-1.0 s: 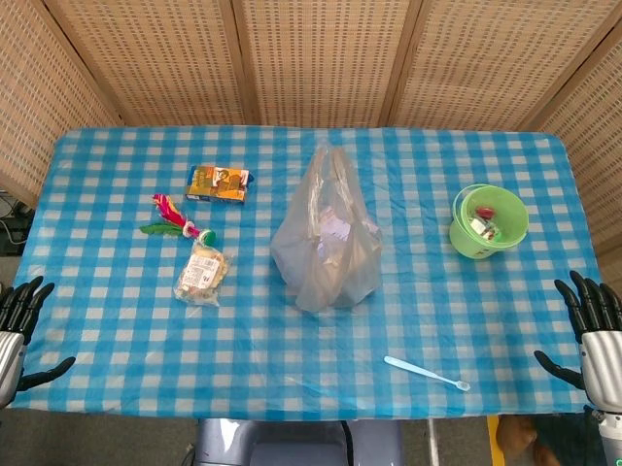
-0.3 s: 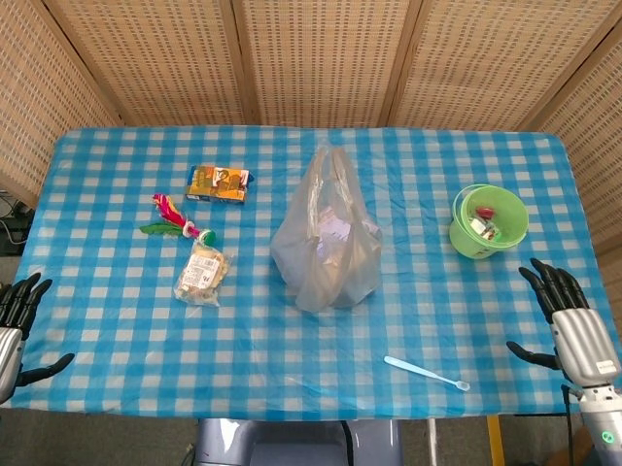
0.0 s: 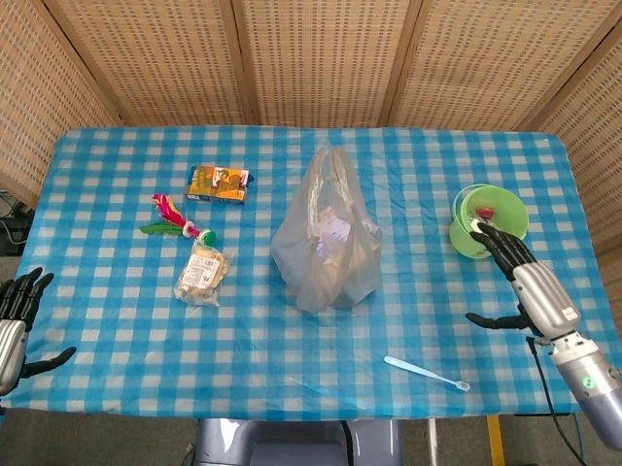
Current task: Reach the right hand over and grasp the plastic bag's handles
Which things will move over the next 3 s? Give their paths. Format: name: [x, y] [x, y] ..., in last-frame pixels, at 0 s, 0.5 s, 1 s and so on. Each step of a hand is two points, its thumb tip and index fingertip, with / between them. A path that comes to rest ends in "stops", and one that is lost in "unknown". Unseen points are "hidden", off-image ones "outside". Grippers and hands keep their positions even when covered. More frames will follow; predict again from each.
translucent plastic bag: [327, 239] [327, 239] [327, 238] [313, 233] [313, 241] [315, 251] [318, 258]
left hand: [75, 349]/[52, 275] [70, 336]/[45, 263] [66, 331]/[39, 258] [62, 327]/[32, 255] stops
right hand: [466, 316]/[471, 233] [380, 282]/[369, 192] [323, 270]/[324, 185] [270, 239]/[282, 171] [259, 250]/[271, 205] [259, 258]/[272, 227] [265, 263]/[278, 235]

